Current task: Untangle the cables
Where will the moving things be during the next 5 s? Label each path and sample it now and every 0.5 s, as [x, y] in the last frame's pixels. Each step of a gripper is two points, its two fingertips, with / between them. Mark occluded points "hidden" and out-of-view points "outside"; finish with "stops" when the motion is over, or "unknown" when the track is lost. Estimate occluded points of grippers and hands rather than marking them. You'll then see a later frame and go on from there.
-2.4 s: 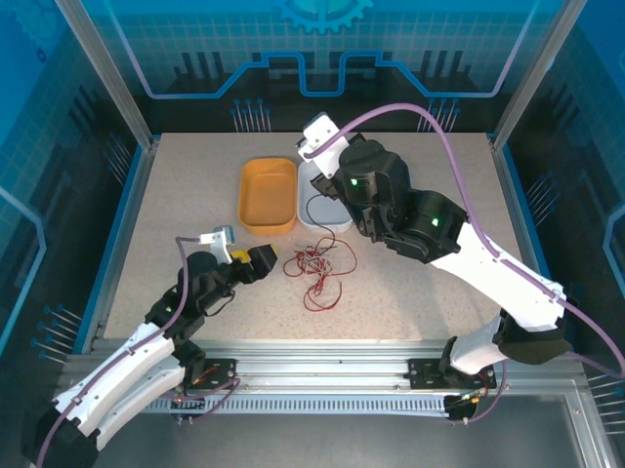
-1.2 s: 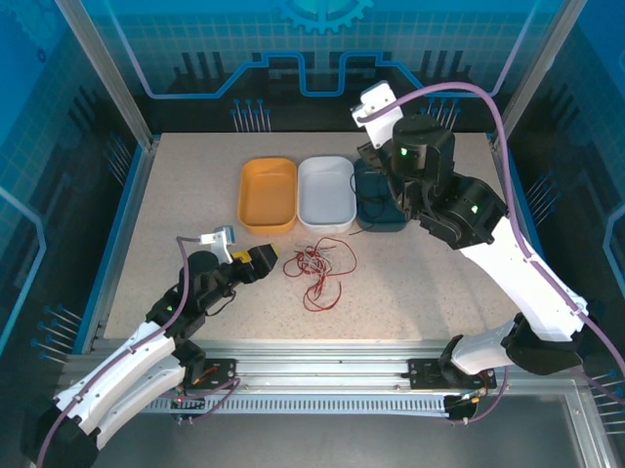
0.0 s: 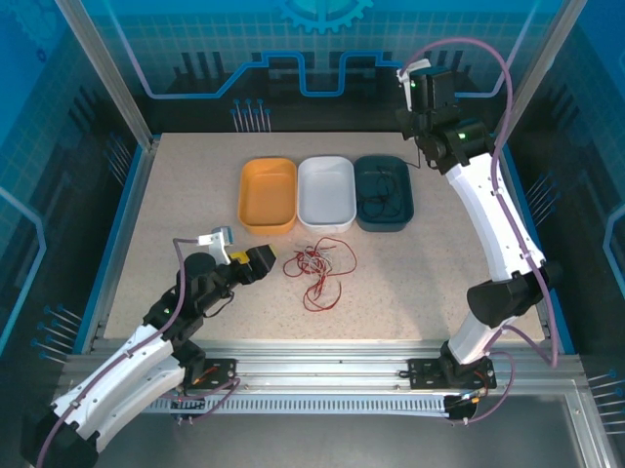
black cable: [391, 182] [392, 185] [392, 188] [388, 189] [384, 190] [383, 193] stops
robot's right gripper: [421, 106]/[421, 106] [409, 125]/[409, 125] [399, 135]/[399, 135] [403, 127]/[403, 127] [397, 123]/[397, 123] [389, 132]/[389, 132] [384, 162]/[384, 162] [383, 185]/[383, 185] [378, 203]/[379, 203] [372, 199]/[387, 196] [369, 187]/[394, 183]

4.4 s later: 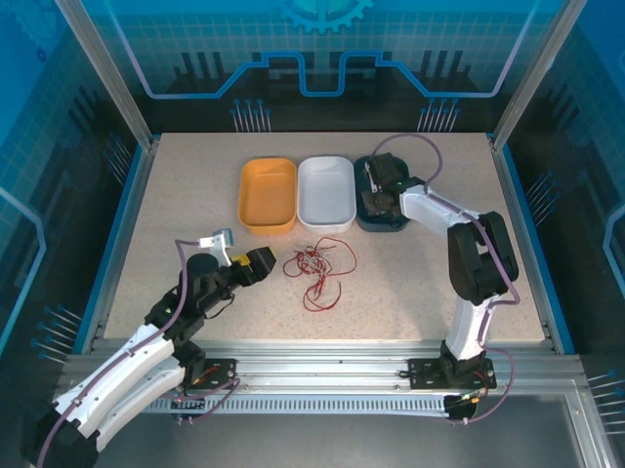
robot's left gripper: [249, 256]/[272, 250] [250, 258]/[274, 251] [258, 262]/[284, 253] [273, 266]/[300, 258] [272, 268]/[299, 259] [272, 268]/[299, 258] [271, 265]/[298, 256] stops
robot's right gripper: [372, 203]/[384, 200] [376, 185]/[394, 182] [355, 226]/[390, 222] [348, 251]/[372, 250] [341, 255]/[352, 254] [326, 246]/[329, 246] [324, 238]/[332, 235] [341, 250]/[353, 247] [343, 255]/[350, 253] [346, 252]/[355, 249] [341, 244]/[341, 244]

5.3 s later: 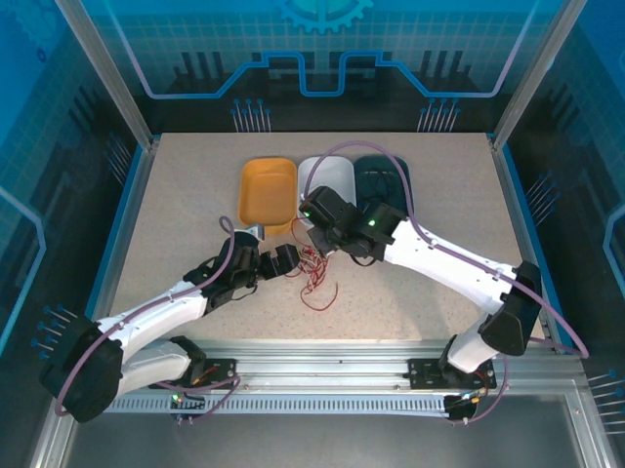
red cable: [310, 246] [304, 234] [298, 220] [294, 205] [301, 194] [309, 197] [324, 205] [330, 207] [332, 207] [331, 185] [340, 160]
robot's left gripper: [269, 264]/[296, 255] [268, 262]/[295, 253] [265, 263]/[292, 253] [265, 263]/[291, 253] [250, 270]/[276, 256] [256, 266]/[281, 255] [268, 265]/[285, 264] [292, 287]/[308, 288] [299, 288]/[315, 287] stops
robot's right gripper: [327, 228]/[327, 228] [322, 213]/[322, 213] [320, 192]/[320, 192] [319, 169]/[319, 169] [326, 149]/[326, 149] [334, 164]/[334, 164] [354, 181]/[354, 181] [359, 187]/[359, 187] [359, 189]/[359, 189] [360, 167]/[360, 167] [374, 137]/[374, 137]

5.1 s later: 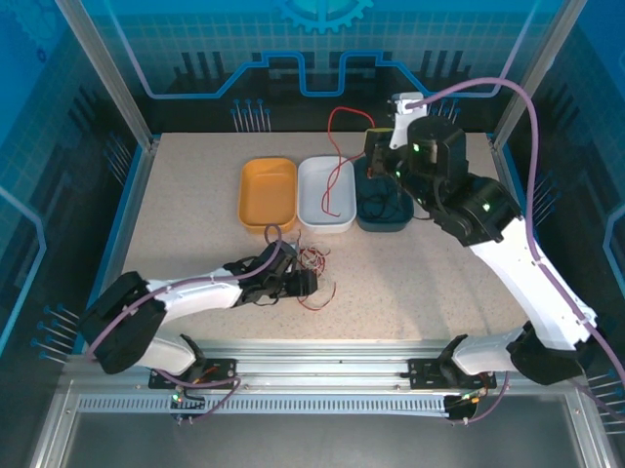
red cable: [342, 156] [329, 158] [327, 177] [326, 192] stops
robot's left gripper: [294, 285]/[313, 284] [271, 264]/[301, 261] [251, 264]/[283, 260] [247, 263]/[280, 258] [246, 264]/[279, 259] [245, 265]/[278, 260] [246, 264]/[278, 258] stops
robot's right gripper: [372, 134]/[372, 134] [350, 130]/[350, 130] [346, 152]/[346, 152] [340, 179]/[340, 179] [337, 188]/[340, 187] [336, 187]/[350, 183] [318, 212]/[353, 202] [328, 244]/[349, 243] [326, 251]/[339, 251] [328, 248]/[328, 248] [310, 240]/[310, 240]

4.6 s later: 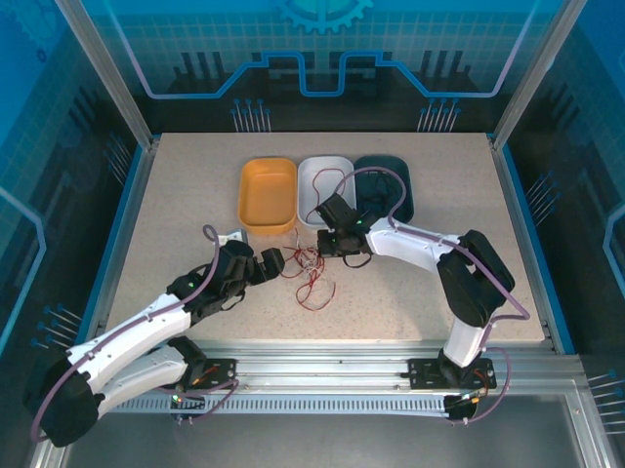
red cable: [309, 267] [302, 270] [298, 270] [295, 263] [295, 244] [295, 229] [296, 220] [295, 218] [299, 218] [315, 213] [331, 211]
white cable: [311, 262] [304, 263] [300, 266] [299, 269] [302, 268] [303, 268] [304, 273] stops
robot's left gripper: [246, 267]/[277, 257] [249, 264]/[278, 253] [248, 265]/[277, 252] [236, 261]/[264, 247] [231, 266]/[258, 251] [237, 267]/[264, 253] [256, 258]/[280, 254] [274, 248]/[296, 249] [274, 246]/[298, 245] [266, 257]/[290, 252] [261, 259]/[288, 252]
robot's right gripper: [327, 248]/[327, 248] [303, 240]/[303, 240] [294, 226]/[294, 226] [293, 207]/[293, 207] [296, 175]/[296, 175] [304, 147]/[304, 147] [304, 147]/[304, 147] [300, 149]/[300, 149] [302, 152]/[302, 152] [357, 146]/[357, 146] [370, 140]/[370, 140]

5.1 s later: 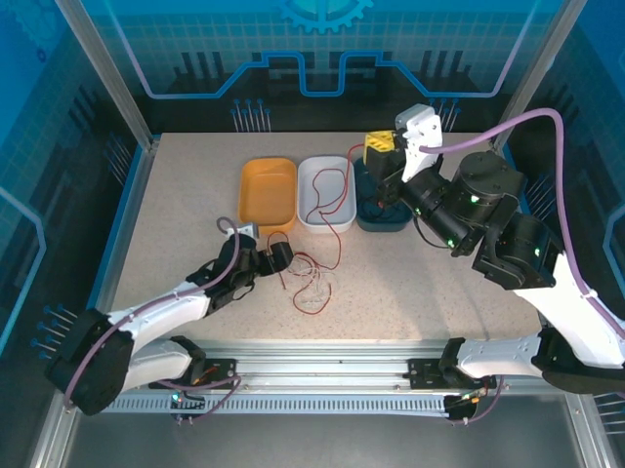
red cable: [334, 211] [362, 195] [374, 196] [346, 155] [326, 137] [321, 153] [320, 166] [320, 179] [320, 192] [322, 195] [325, 196]
robot's left gripper: [260, 257]/[287, 249] [254, 255]/[281, 247] [250, 258]/[278, 249] [245, 258]/[273, 249] [240, 258]/[268, 249] [240, 259]/[268, 249] stops
robot's right gripper: [370, 138]/[370, 138] [415, 120]/[415, 120] [431, 93]/[431, 93] [384, 53]/[384, 53] [355, 46]/[355, 46] [340, 62]/[340, 62] [323, 92]/[323, 92] [331, 126]/[331, 126] [352, 145]/[352, 145] [371, 160]/[371, 160] [366, 139]/[366, 139]

